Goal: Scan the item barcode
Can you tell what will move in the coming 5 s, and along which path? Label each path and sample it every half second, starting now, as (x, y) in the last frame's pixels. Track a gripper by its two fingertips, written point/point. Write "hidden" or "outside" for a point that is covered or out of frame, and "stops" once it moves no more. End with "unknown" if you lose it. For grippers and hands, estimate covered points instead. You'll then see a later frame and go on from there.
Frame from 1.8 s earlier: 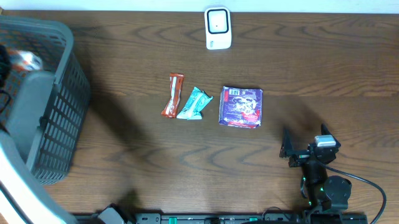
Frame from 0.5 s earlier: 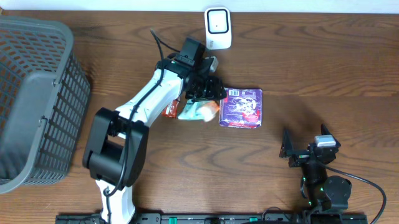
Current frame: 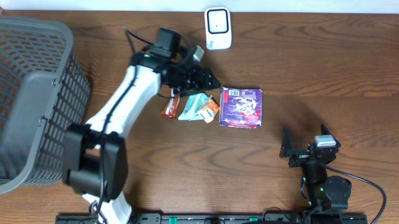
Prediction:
left gripper: (219, 83)/(217, 88) (163, 51)/(161, 56) (132, 75)/(130, 80) (101, 100)/(99, 105) (101, 100)/(99, 105) (101, 100)/(99, 105) (102, 102)/(100, 107) (114, 113)/(112, 120) (145, 118)/(145, 127) (151, 124)/(151, 132) (153, 126)/(153, 135)
right gripper: (286, 128)/(324, 124) (286, 128)/(324, 124) (286, 128)/(324, 124) (286, 128)/(324, 124) (286, 128)/(324, 124) (286, 128)/(324, 124) (286, 128)/(324, 124) (282, 130)/(319, 124) (268, 135)/(303, 121) (275, 130)/(313, 110) (271, 117)/(294, 105)

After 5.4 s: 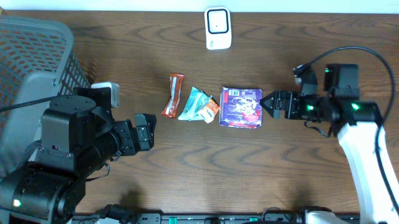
purple and pink square pack: (241, 108) (241, 108) (241, 108) (254, 110) (271, 105) (288, 101) (282, 106) (279, 107) (278, 108) (270, 106) (252, 72)
right gripper: (261, 102)/(264, 105) (256, 101)/(261, 103) (248, 108)/(253, 110) (262, 110)/(266, 111) (266, 112)/(273, 107) (271, 114)/(280, 103) (243, 103)/(262, 98) (256, 70)/(276, 73) (281, 88)/(287, 91) (269, 103)/(273, 105) (253, 71)/(257, 74)

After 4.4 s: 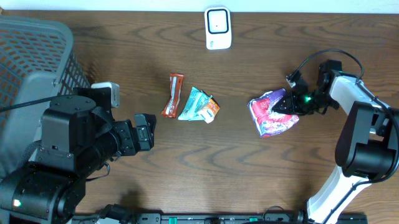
small orange and white packet: (209, 110) (209, 110) (209, 110) (209, 110) (209, 110) (209, 110) (209, 110) (209, 110) (209, 110) (209, 112) (212, 119)
purple and pink square pack: (273, 113) (256, 79) (238, 45) (230, 19) (274, 32) (364, 67) (385, 94) stops
right gripper: (272, 109)/(277, 111) (256, 77)/(260, 80) (240, 45)/(244, 49) (232, 22)/(236, 25) (274, 36)/(278, 39) (362, 67)/(365, 68) (370, 88)/(369, 83) (290, 62)/(301, 76) (214, 87)/(226, 89) (198, 104)/(219, 106) (203, 115)/(221, 118)

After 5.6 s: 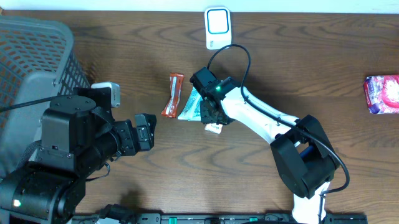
small orange and white packet: (215, 122) (215, 122) hidden (226, 126) (226, 113) (226, 113) hidden hidden hidden (228, 88) (224, 40)
right gripper: (205, 120)/(224, 122) (201, 123)/(221, 126) (198, 129)/(216, 131) (208, 128)/(228, 129) (236, 105)/(242, 105) (238, 115)/(246, 114) (223, 119)/(238, 116) (208, 123)/(231, 117) (211, 115)/(228, 112) (223, 85)/(231, 86) (221, 39)/(226, 42)

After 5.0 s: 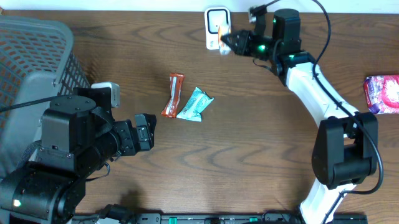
small orange and white packet: (224, 40) (225, 20) (219, 6) (283, 30) (347, 55) (353, 76) (359, 98) stops
right gripper: (221, 39)/(226, 42) (222, 19)/(226, 22) (219, 4)/(223, 7) (281, 26)/(287, 32) (343, 49)/(350, 56) (353, 63)/(362, 70) (362, 77)/(373, 85) (302, 58)/(315, 61) (211, 92)/(217, 92) (194, 99)/(207, 100) (190, 108)/(203, 108)

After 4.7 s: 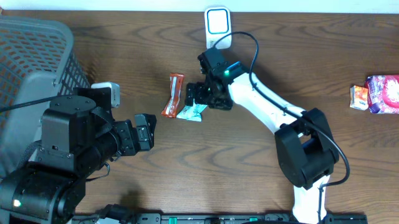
teal packet: (195, 105) (196, 106) (218, 105) (237, 108) (244, 115) (250, 121) (250, 121) (251, 121) (254, 124) stops
right gripper: (188, 102)/(203, 103) (191, 109)/(201, 109) (211, 111)/(220, 111) (224, 114)/(236, 112) (225, 117)/(241, 115) (226, 119)/(246, 118) (224, 117)/(246, 114) (224, 125)/(248, 122) (232, 130)/(253, 122) (235, 124)/(256, 119) (241, 122)/(259, 119)

